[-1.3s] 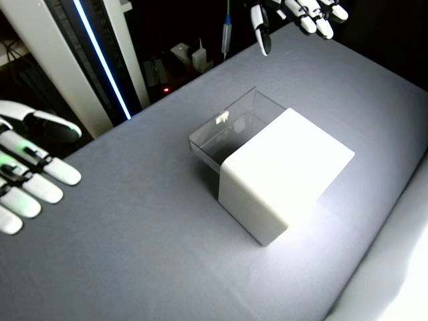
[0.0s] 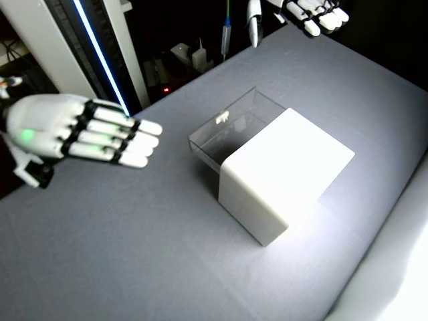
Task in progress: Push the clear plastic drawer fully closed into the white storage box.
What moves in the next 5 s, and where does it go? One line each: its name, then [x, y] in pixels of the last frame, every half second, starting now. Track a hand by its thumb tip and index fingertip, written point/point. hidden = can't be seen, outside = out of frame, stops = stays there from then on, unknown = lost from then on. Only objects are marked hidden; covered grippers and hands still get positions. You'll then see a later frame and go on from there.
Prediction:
clear plastic drawer: [249, 142] [249, 142] [249, 142] [249, 142] [249, 142] [249, 142] [249, 142] [254, 145] [262, 151] [269, 157] [279, 165]
left robot hand: [124, 112]/[161, 130] [143, 95]/[177, 103] [158, 78]/[186, 79] [166, 72]/[190, 72] [173, 80]/[196, 80] [179, 88]/[201, 88] [184, 93]/[205, 95] [188, 101]/[209, 103] [191, 111]/[215, 113] [195, 120]/[220, 122] [201, 128]/[227, 130]

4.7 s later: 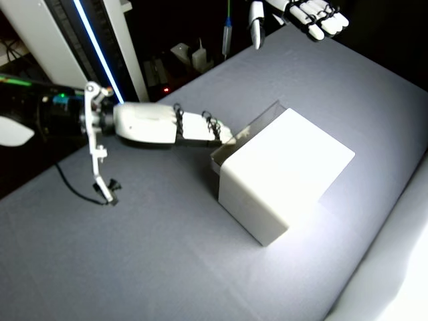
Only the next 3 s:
clear plastic drawer: [272, 159] [281, 166] stops
left robot hand: [197, 124]/[223, 126] [203, 129]/[229, 131] [205, 130]/[232, 131] [187, 125]/[216, 129] [144, 133]/[180, 151] [112, 154]/[143, 192] [100, 161]/[120, 202]

